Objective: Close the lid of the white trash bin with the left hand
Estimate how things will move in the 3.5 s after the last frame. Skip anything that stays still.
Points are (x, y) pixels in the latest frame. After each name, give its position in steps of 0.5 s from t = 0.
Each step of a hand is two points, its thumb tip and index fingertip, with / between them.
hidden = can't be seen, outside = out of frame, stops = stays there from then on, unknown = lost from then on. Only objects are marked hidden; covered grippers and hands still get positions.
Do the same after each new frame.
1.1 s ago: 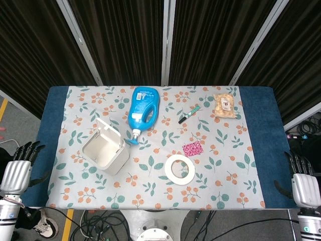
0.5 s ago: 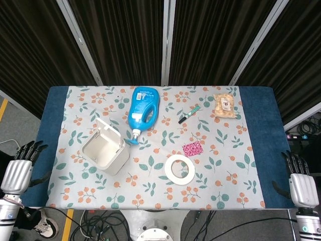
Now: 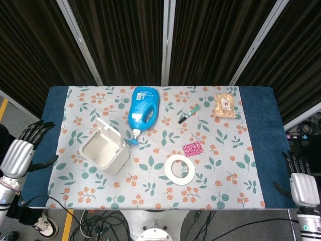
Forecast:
white trash bin lid: (109, 132) (109, 132) (109, 132) (108, 134) (104, 141) (103, 146) stops
left robot hand: (58, 156)/(55, 125) (91, 141)/(96, 111) (105, 145)/(114, 118) (105, 148)/(116, 123) (98, 157)/(107, 131) (98, 164)/(108, 139) (97, 167)/(106, 142) (98, 168)/(107, 144)

